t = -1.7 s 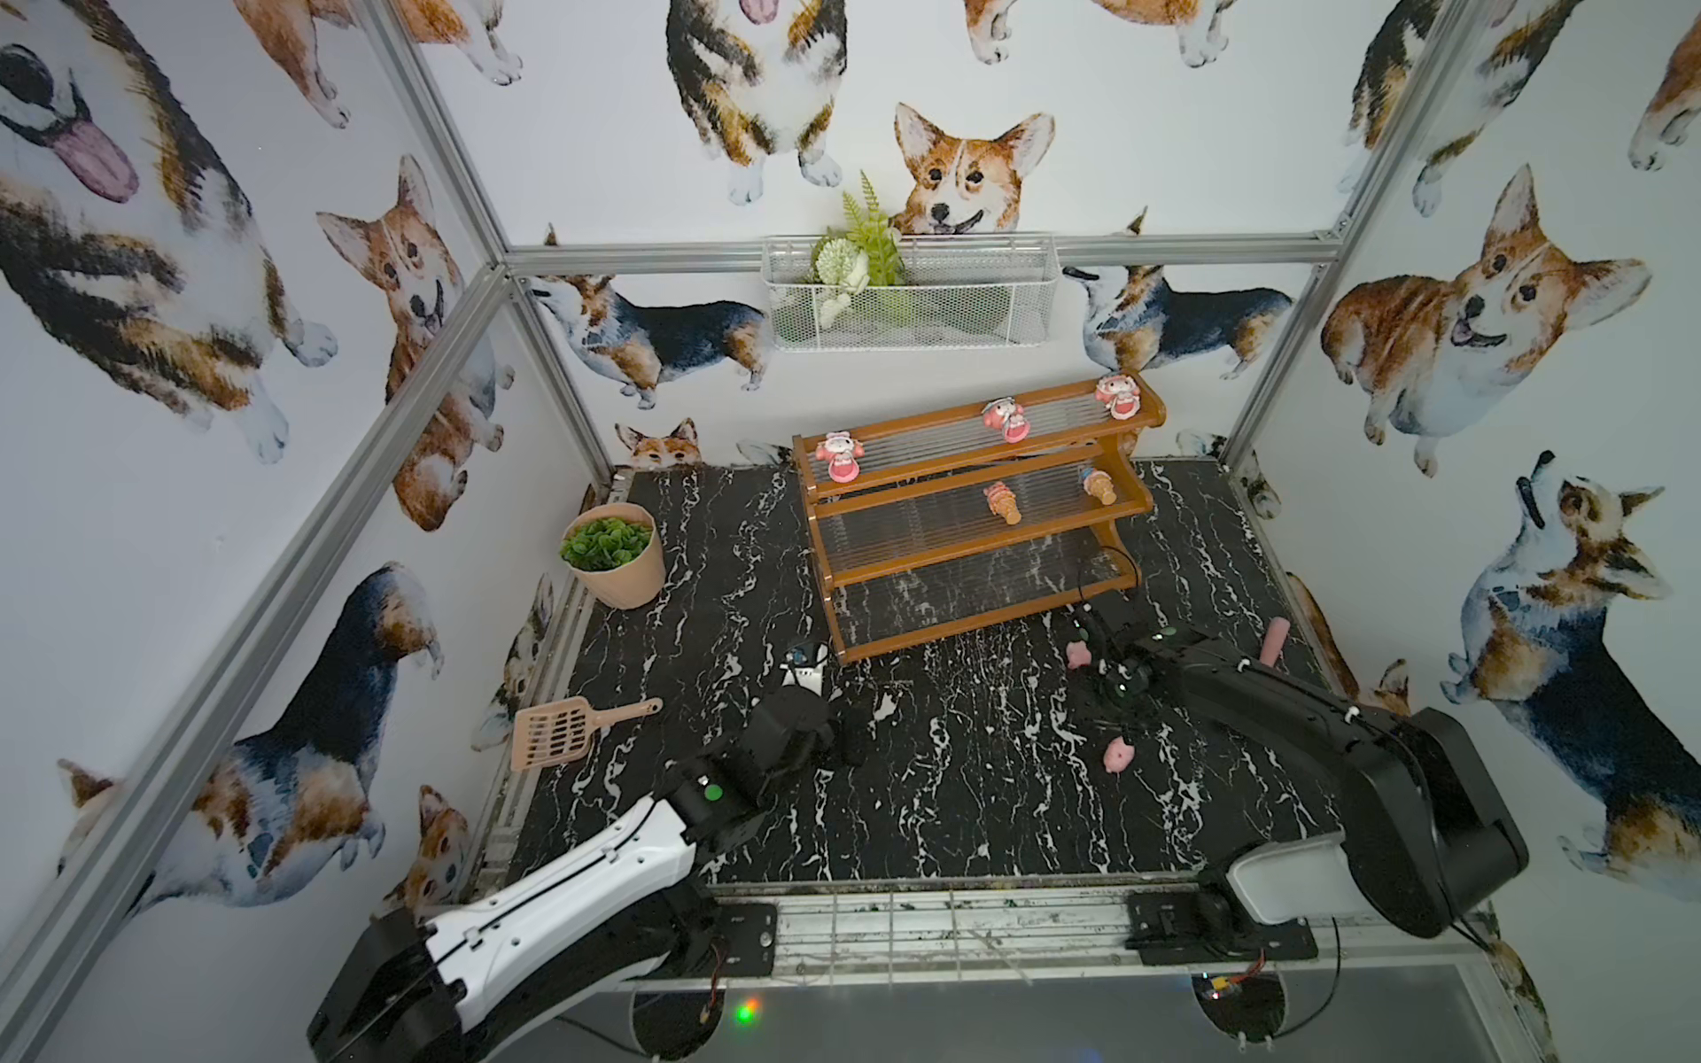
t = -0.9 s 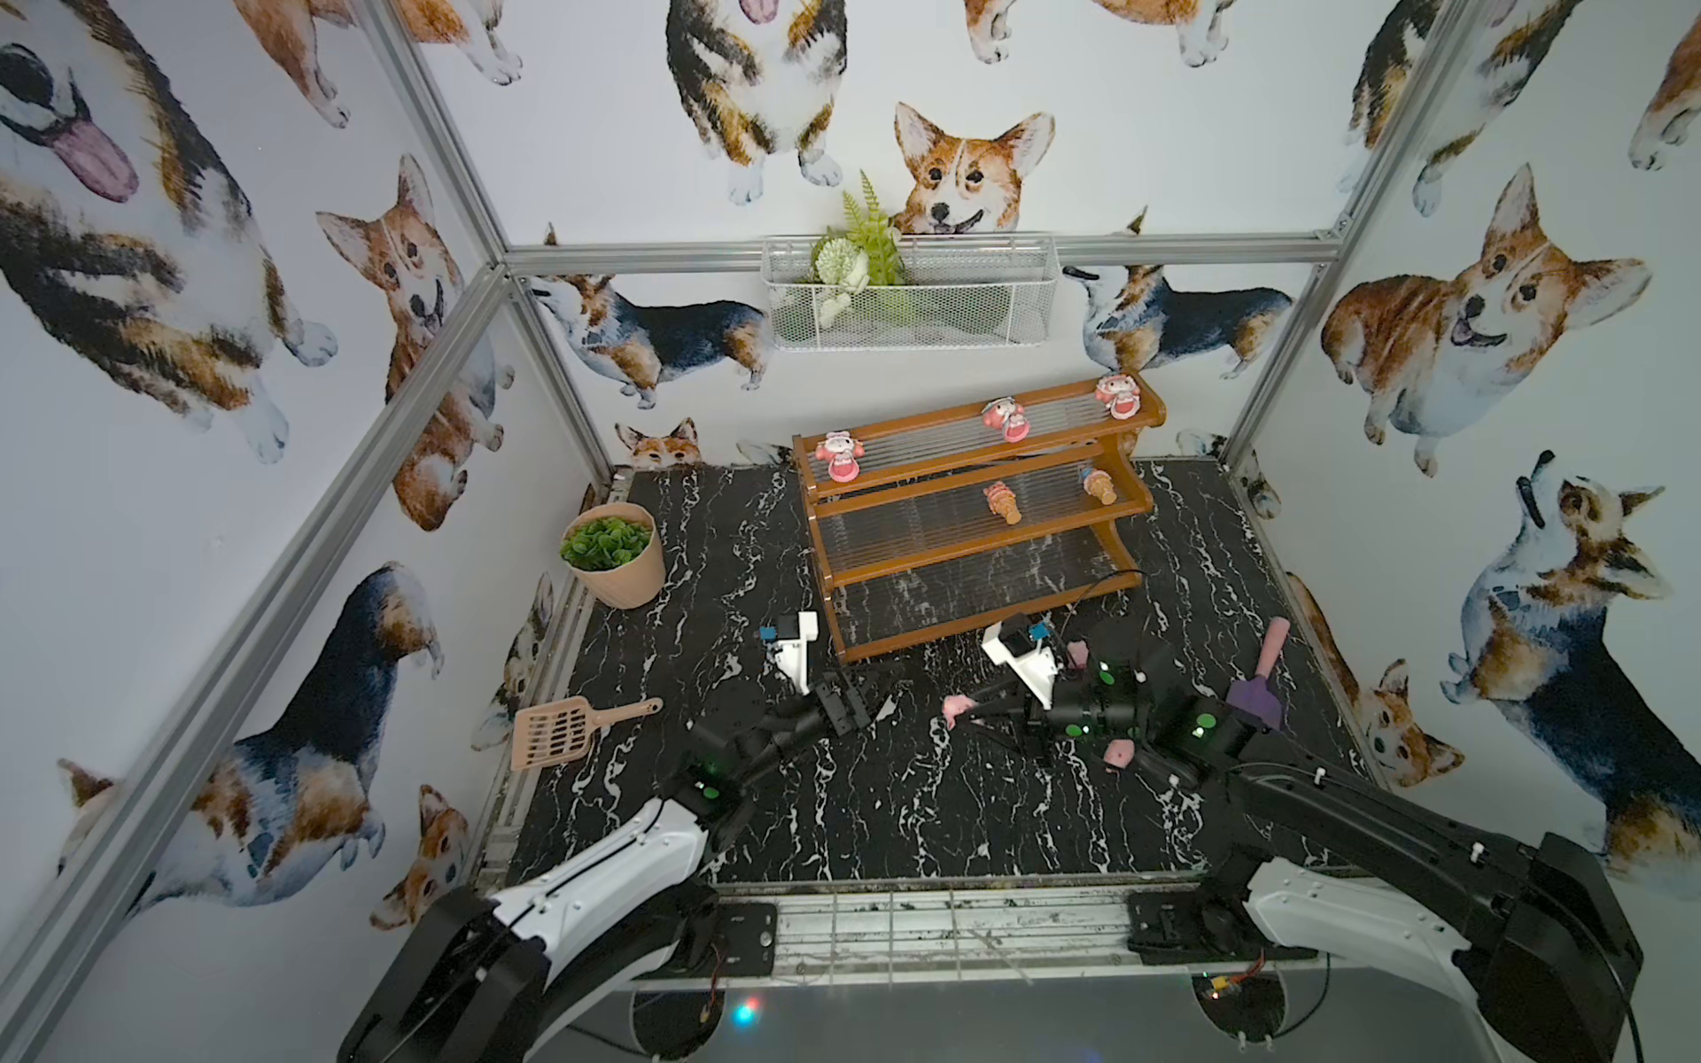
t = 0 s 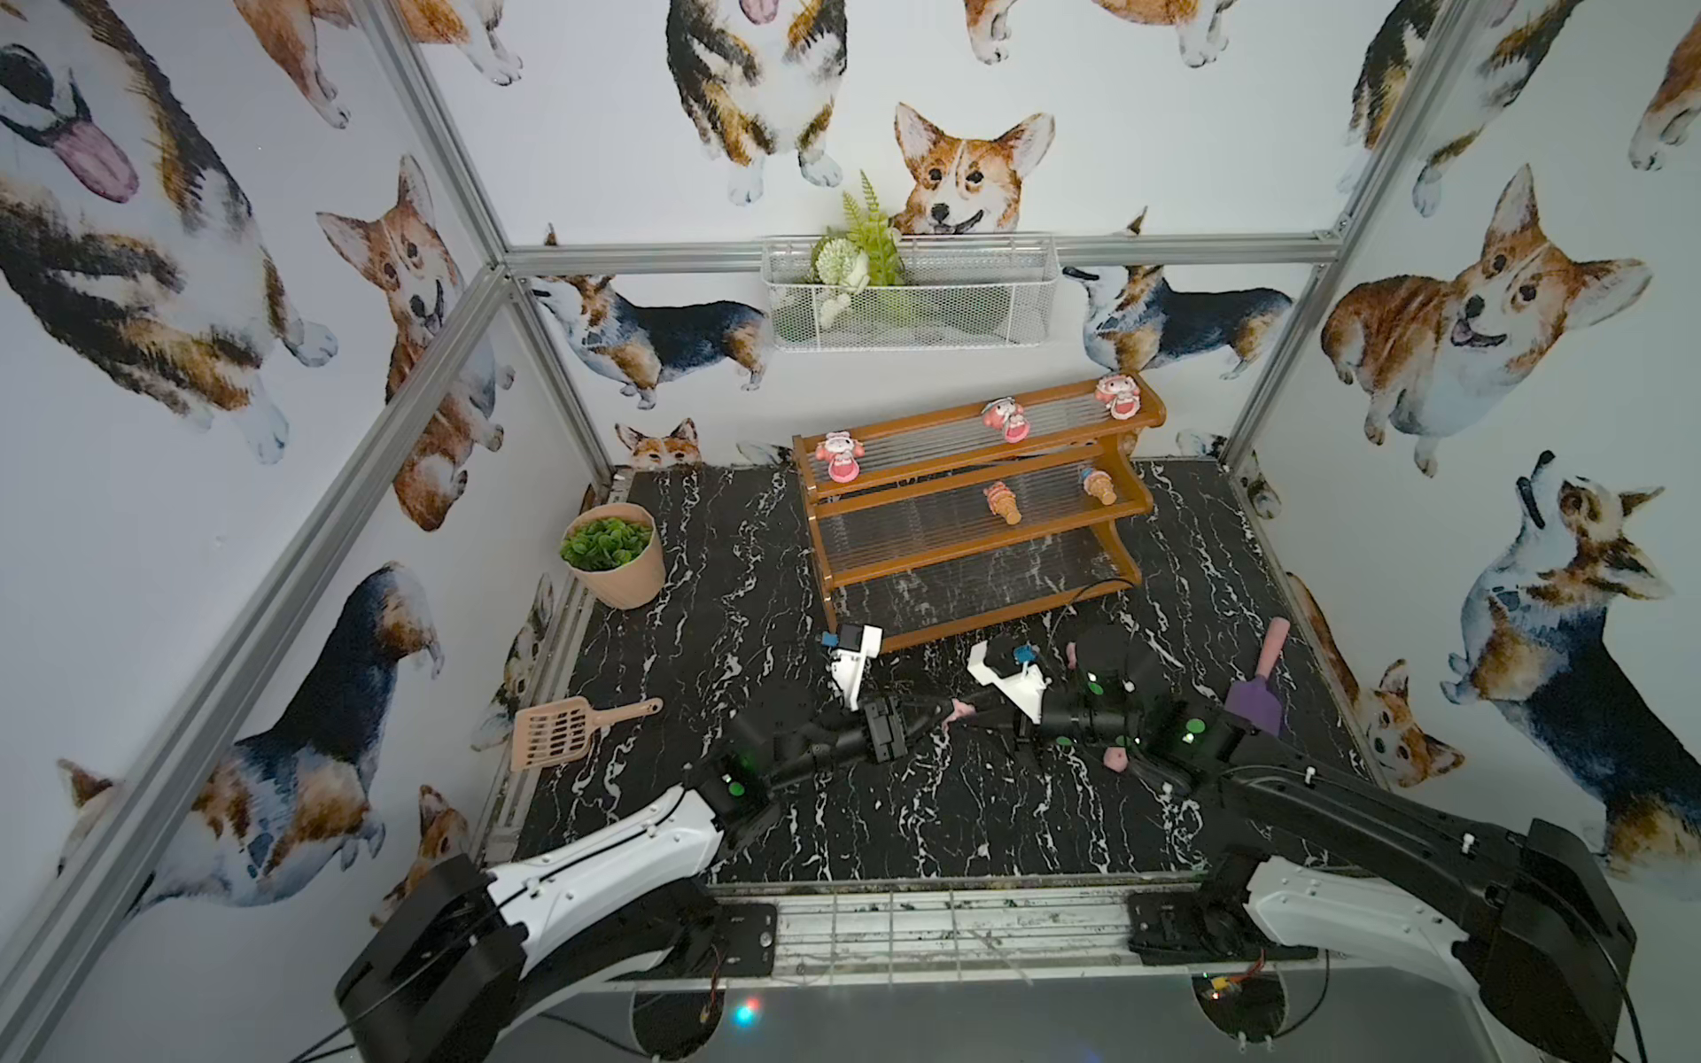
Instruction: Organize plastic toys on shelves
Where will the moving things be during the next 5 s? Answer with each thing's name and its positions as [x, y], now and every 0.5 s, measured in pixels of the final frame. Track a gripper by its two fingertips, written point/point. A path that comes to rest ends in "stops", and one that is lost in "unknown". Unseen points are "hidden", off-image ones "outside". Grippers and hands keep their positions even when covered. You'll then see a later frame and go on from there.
small pink pig toy: [960, 710] [957, 712] [948, 692] [935, 662] [928, 646] [928, 655] [931, 659] [939, 653] [946, 648] [971, 649] [1005, 654]
left gripper: [954, 715]/[944, 696] [954, 711]/[946, 698] [944, 691]/[937, 680] [930, 663]/[922, 651] [922, 648]/[914, 637] [924, 656]/[916, 645] [922, 665]/[906, 647] [917, 673]/[884, 637] [911, 680]/[861, 628] [885, 701]/[848, 650] [848, 728]/[840, 688]
right gripper: [962, 720]/[967, 702] [960, 722]/[965, 704] [947, 707]/[959, 685] [929, 683]/[951, 656] [923, 667]/[945, 637] [923, 670]/[941, 641] [928, 672]/[942, 644] [940, 665]/[951, 642] [953, 659]/[959, 639] [976, 660]/[982, 641] [1005, 664]/[1013, 646]

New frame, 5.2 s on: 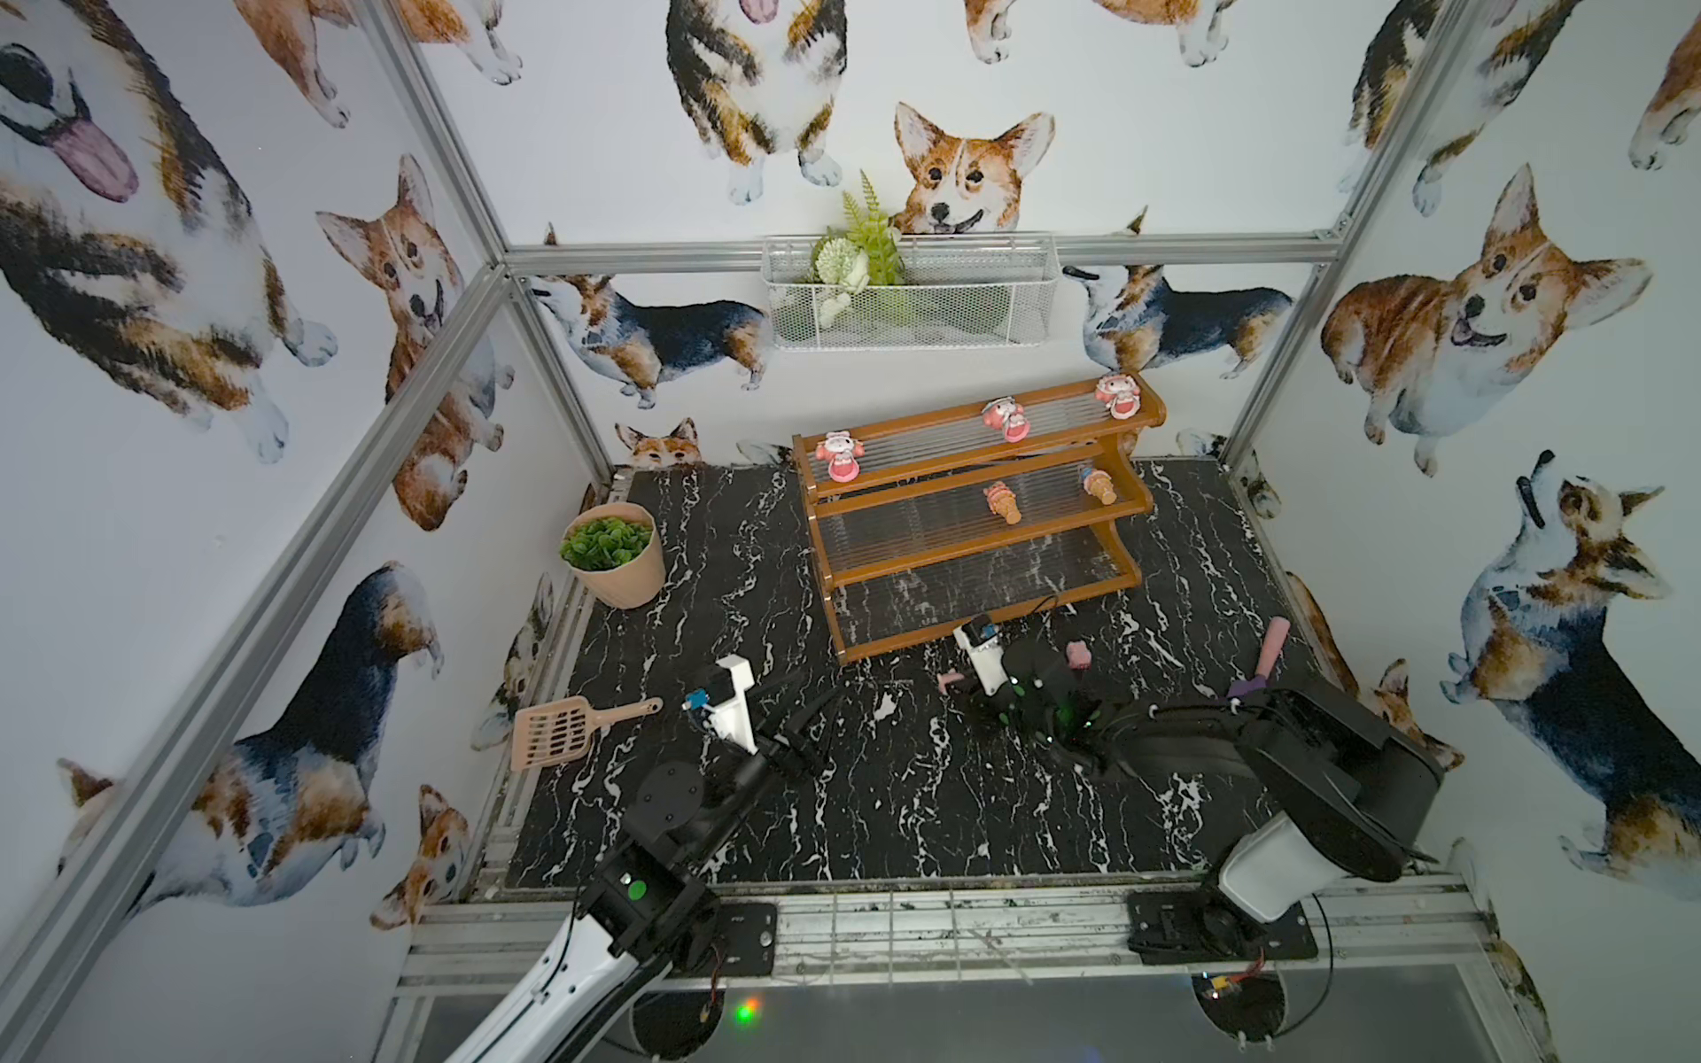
small pink pig toy: [952, 683] [935, 711] [939, 716] [940, 717] [939, 715] [984, 673] [1065, 604] [1094, 590] [1087, 581] [1074, 571] [1062, 573]
right gripper: [949, 694]/[960, 678] [936, 725]/[946, 705] [943, 731]/[955, 708] [949, 734]/[959, 709] [943, 730]/[952, 707] [985, 684]/[995, 665] [1065, 617]/[1074, 598] [1092, 603]/[1100, 585] [1084, 595]/[1093, 576] [1071, 584]/[1081, 566] [1059, 586]/[1070, 568]

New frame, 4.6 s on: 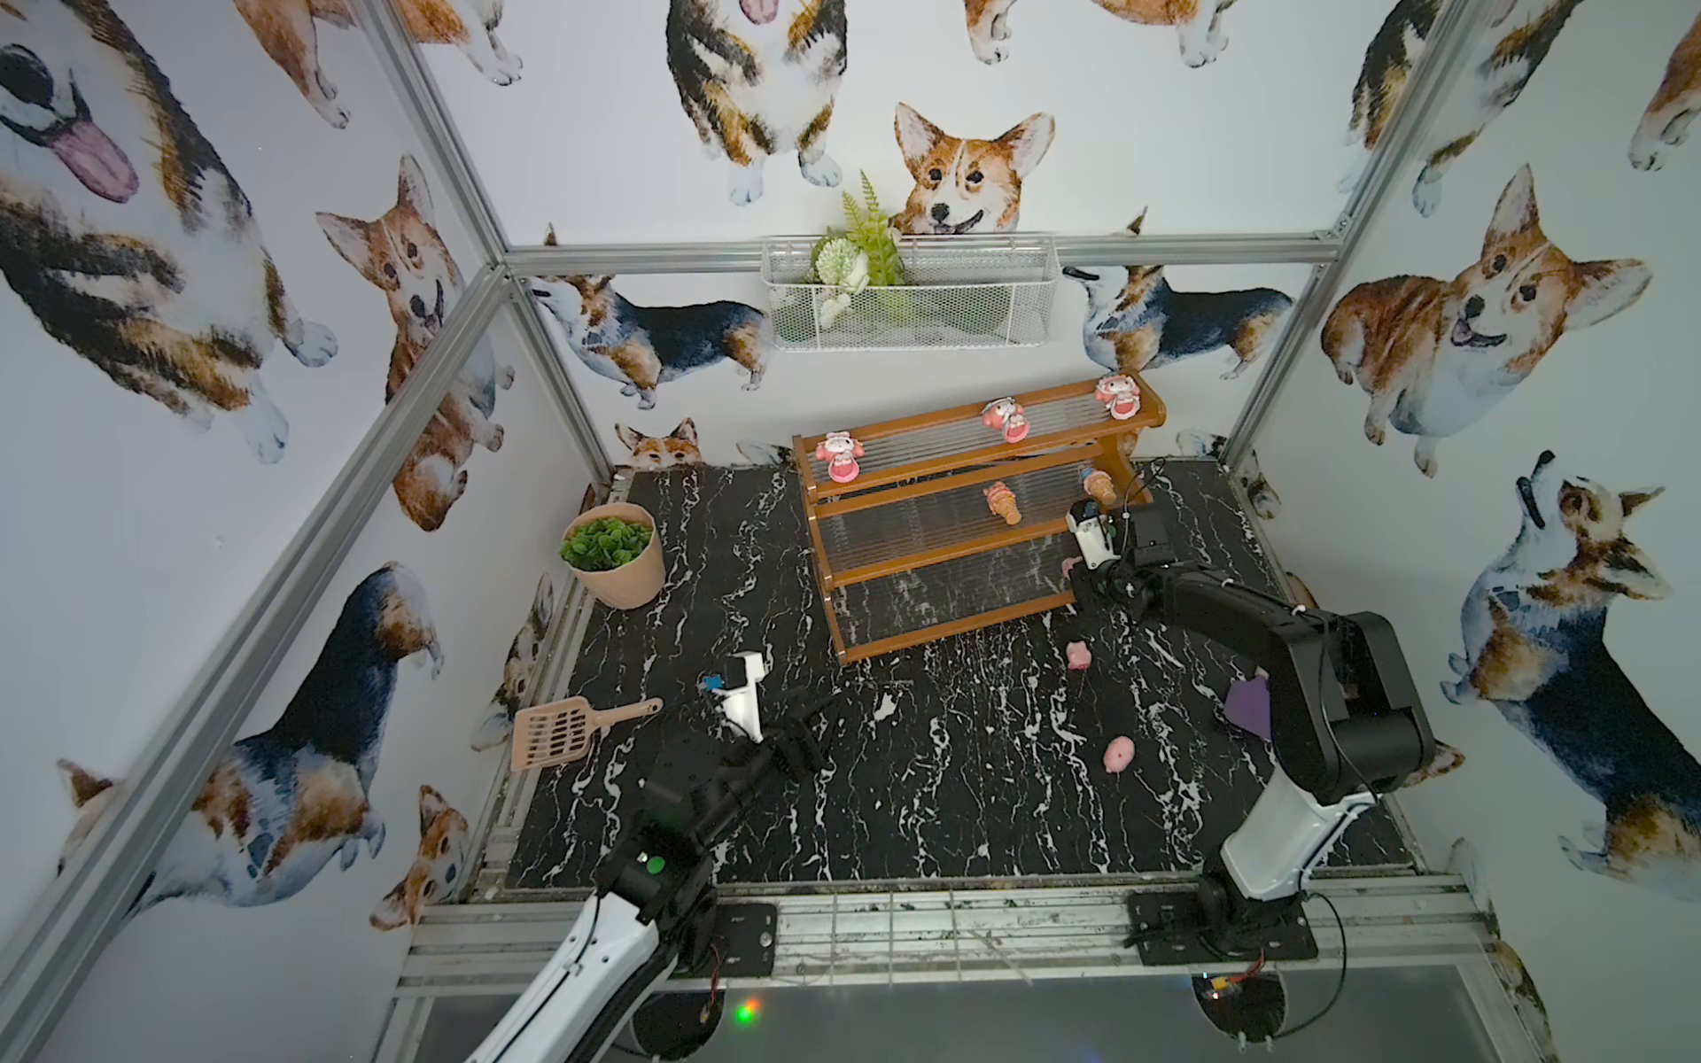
small pink pig toy: [1071, 569] [1060, 574] [1049, 579] [1040, 581] stops
left gripper: [835, 749]/[827, 707] [834, 750]/[826, 708] [833, 751]/[825, 709] [832, 752]/[824, 710] [832, 752]/[824, 710] [832, 752]/[824, 710] [832, 752]/[824, 710] [832, 752]/[824, 710] [832, 752]/[824, 710] [854, 752]/[843, 710] [897, 764]/[877, 732]
right gripper: [1068, 582]/[1079, 563] [1056, 587]/[1068, 569] [1045, 592]/[1057, 575] [1035, 595]/[1048, 579] [1030, 593]/[1043, 577] [1030, 593]/[1043, 577] [1034, 596]/[1049, 577] [1037, 601]/[1055, 579] [1037, 601]/[1055, 577] [1064, 636]/[1086, 604] [1075, 679]/[1101, 649]

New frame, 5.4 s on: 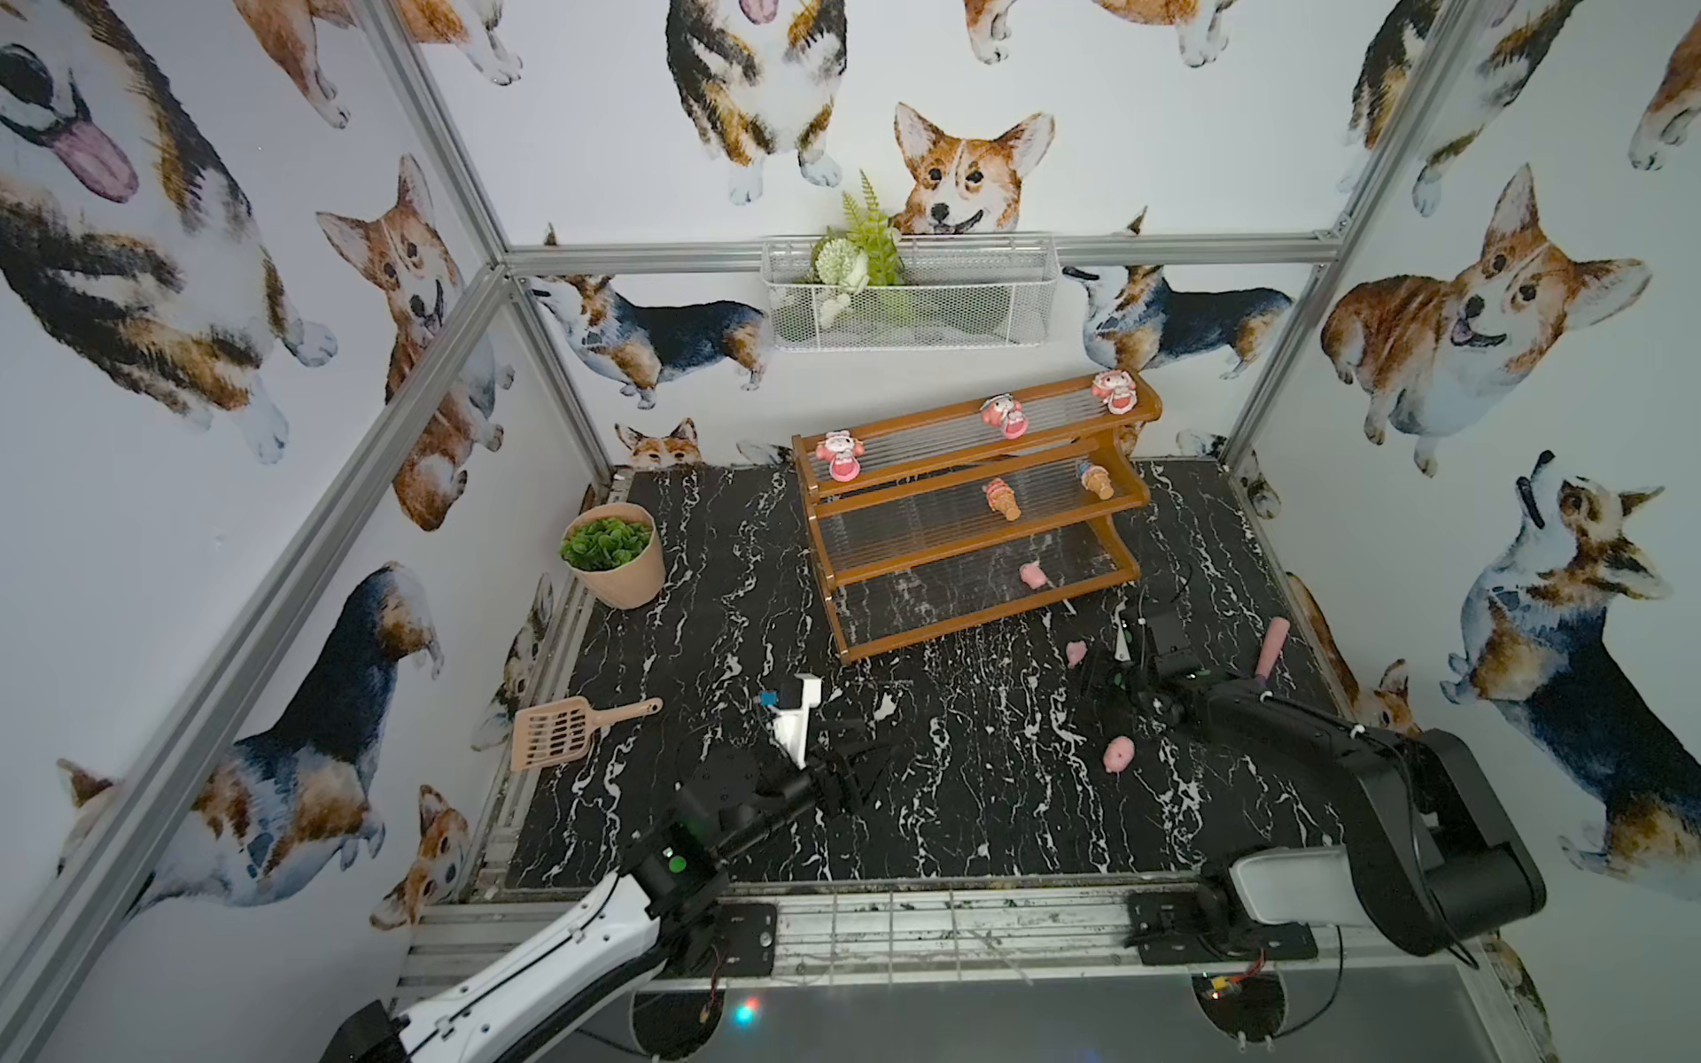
small pink pig toy: [1076, 654] [1076, 649] [1076, 646] [998, 683] [958, 727] [958, 735] [961, 740] hidden hidden hidden hidden
left gripper: [893, 771]/[874, 739] [893, 773]/[874, 741] [895, 773]/[877, 741] [916, 760]/[898, 735] [938, 748]/[924, 724] [951, 741]/[943, 724] [958, 739]/[950, 727] [955, 734]/[946, 721] [949, 728]/[938, 712] [1002, 741]/[993, 724] [1041, 763]/[1033, 744]
right gripper: [1071, 675]/[1095, 643] [1069, 664]/[1086, 639] [1071, 659]/[1084, 640] [1000, 696]/[1011, 677] [966, 738]/[972, 722] [966, 746]/[971, 729] [969, 751]/[975, 730] [1014, 736]/[1021, 706] [1068, 715]/[1079, 675] [1089, 707]/[1106, 671] [1100, 704]/[1118, 670]

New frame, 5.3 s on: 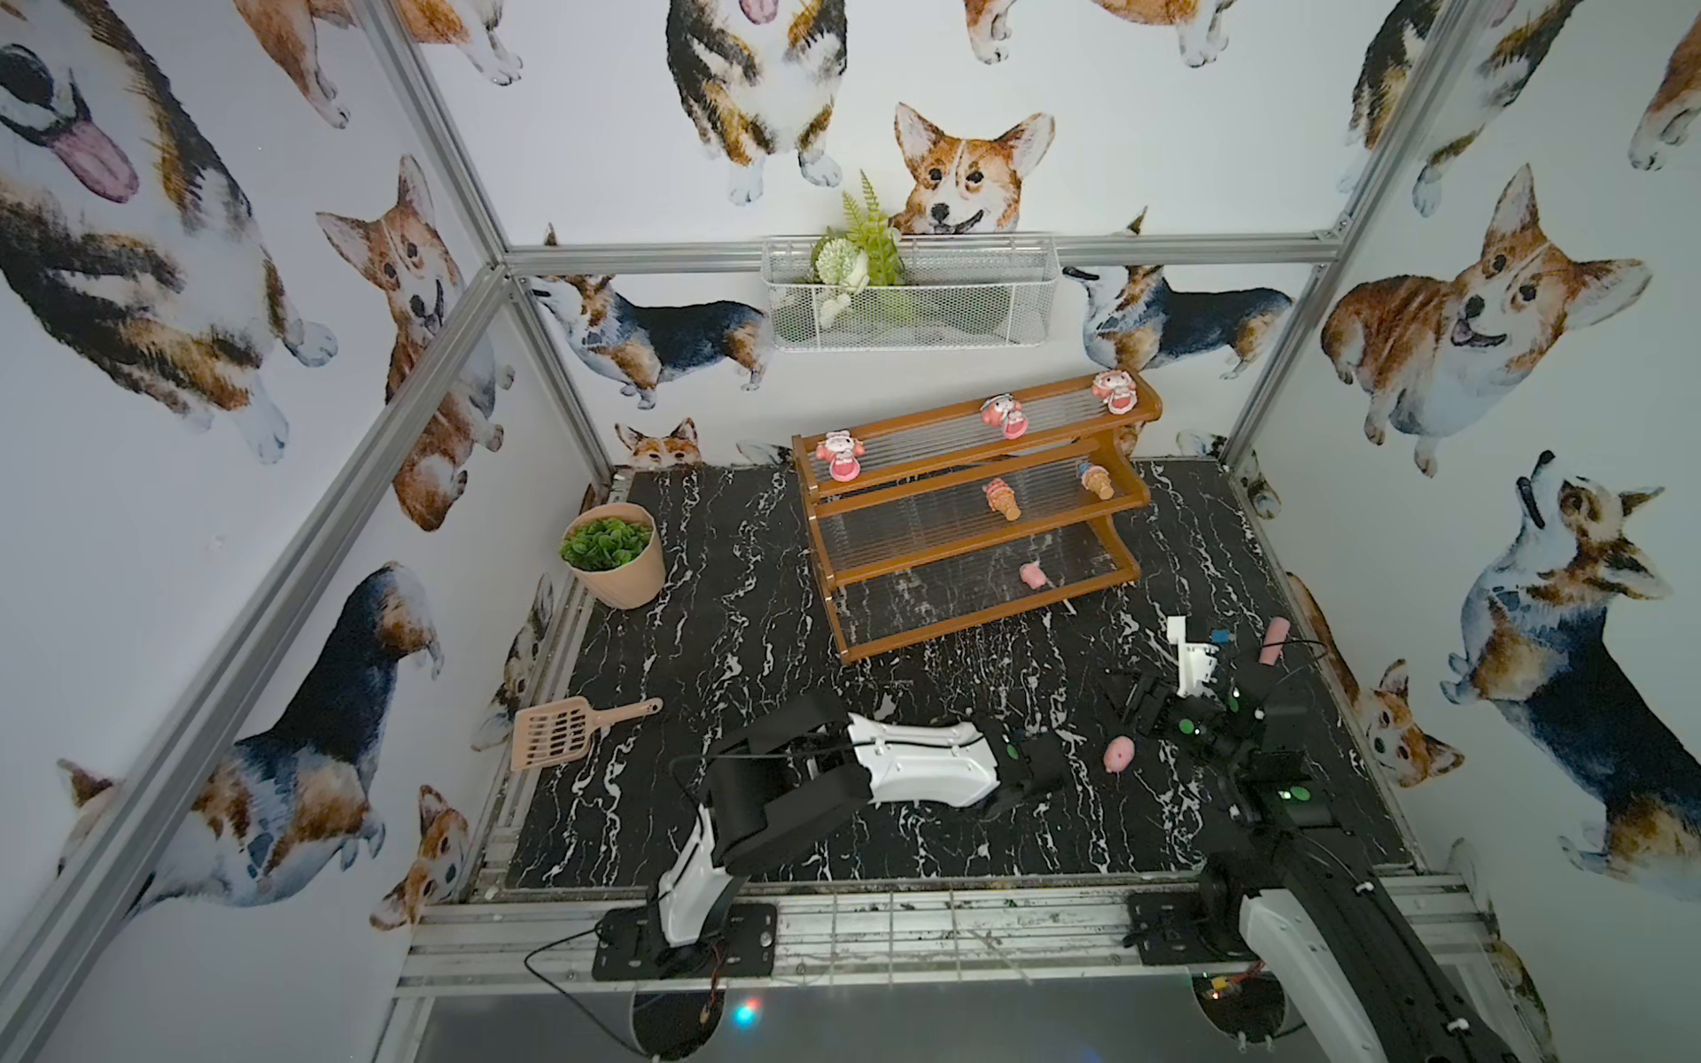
small pink pig toy: hidden hidden [906, 741] [906, 741] [904, 741] [898, 738] [904, 739] [953, 670] [981, 603] [971, 599] [964, 595]
left gripper: [1060, 776]/[1053, 755] [1018, 780]/[1010, 759] [891, 762]/[883, 732] [842, 762]/[832, 728] stops
right gripper: [1103, 704]/[1122, 670] [1103, 711]/[1122, 676] [1054, 736]/[1062, 699] [982, 771]/[990, 736] [921, 764]/[931, 733] [902, 757]/[913, 729] [908, 755]/[917, 733] [956, 683]/[965, 665] [978, 619]/[991, 601] [969, 614]/[982, 597] [960, 608]/[975, 592]

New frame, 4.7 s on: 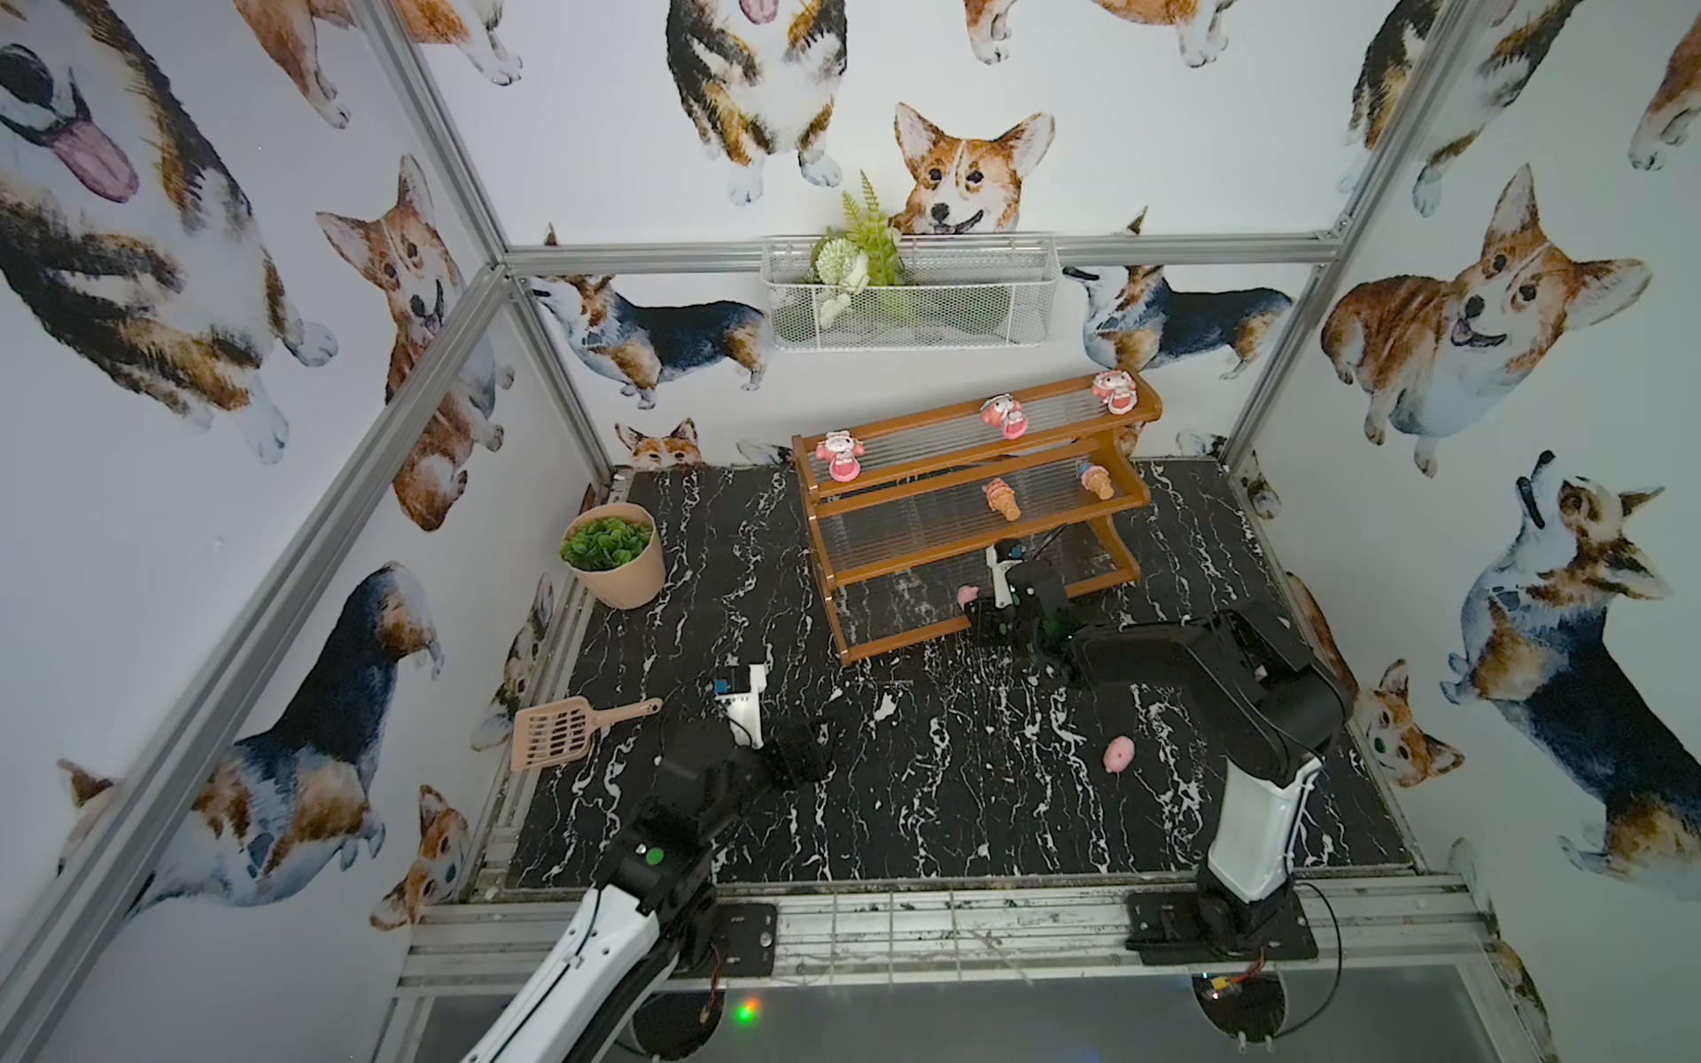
left gripper: [835, 768]/[824, 733] [835, 768]/[824, 733] [835, 768]/[824, 733] [867, 782]/[859, 748] [940, 811]/[942, 777] [1006, 835]/[1015, 800] [1028, 838]/[1041, 804] [1005, 843]/[1018, 811] [964, 845]/[977, 810] [974, 842]/[988, 808] [991, 842]/[1007, 811]
right gripper: [965, 611]/[978, 595] [957, 606]/[973, 590] [960, 614]/[981, 593] [1010, 663]/[1028, 635] [1071, 707]/[1086, 673] [1119, 745]/[1132, 707] [1122, 762]/[1128, 723] [1123, 772]/[1122, 735] stops

